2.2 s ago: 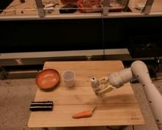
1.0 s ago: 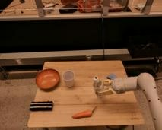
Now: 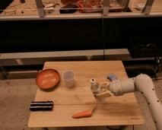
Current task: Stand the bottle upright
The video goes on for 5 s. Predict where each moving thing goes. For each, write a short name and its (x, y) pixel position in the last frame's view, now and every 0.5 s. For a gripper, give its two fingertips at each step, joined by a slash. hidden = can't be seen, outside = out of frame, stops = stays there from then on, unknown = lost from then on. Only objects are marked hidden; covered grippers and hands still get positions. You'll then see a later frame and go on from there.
clear plastic bottle with white cap: (97, 91) (93, 90) (94, 93) (94, 95) (94, 97) (93, 95) (93, 93) stops
robot's right gripper: (97, 93)/(97, 94) (93, 91)/(93, 92) (92, 92)/(92, 93) (94, 96)/(94, 97) (93, 96)/(93, 98) (93, 95)/(93, 96) (93, 93)/(93, 94) stops

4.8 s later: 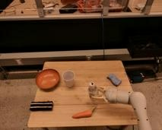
robot's right gripper: (93, 94)/(93, 95) (94, 93)/(93, 96) (94, 90)/(92, 98) (95, 90)/(93, 99) (95, 89)/(93, 97) (96, 87)/(93, 98) (97, 88)/(94, 98) (97, 88)/(94, 98) (97, 88)/(95, 98) (97, 88)/(95, 98) (98, 89)/(96, 97)

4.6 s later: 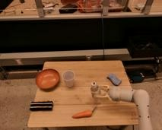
clear plastic bottle with white cap: (95, 93) (96, 93) (96, 93) (97, 93) (97, 93) (97, 93) (98, 93) (98, 93) (99, 93) stops
robot's right gripper: (97, 88)/(95, 98) (98, 89)/(96, 97) (99, 89)/(97, 97) (98, 88)/(96, 98) (98, 88)/(96, 97) (98, 88)/(96, 97) (98, 93)/(98, 94) (99, 93)/(99, 95) (100, 93)/(99, 96) stops

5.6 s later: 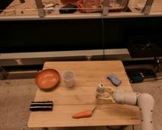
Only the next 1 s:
clear plastic bottle with white cap: (100, 94) (101, 95) (103, 96)

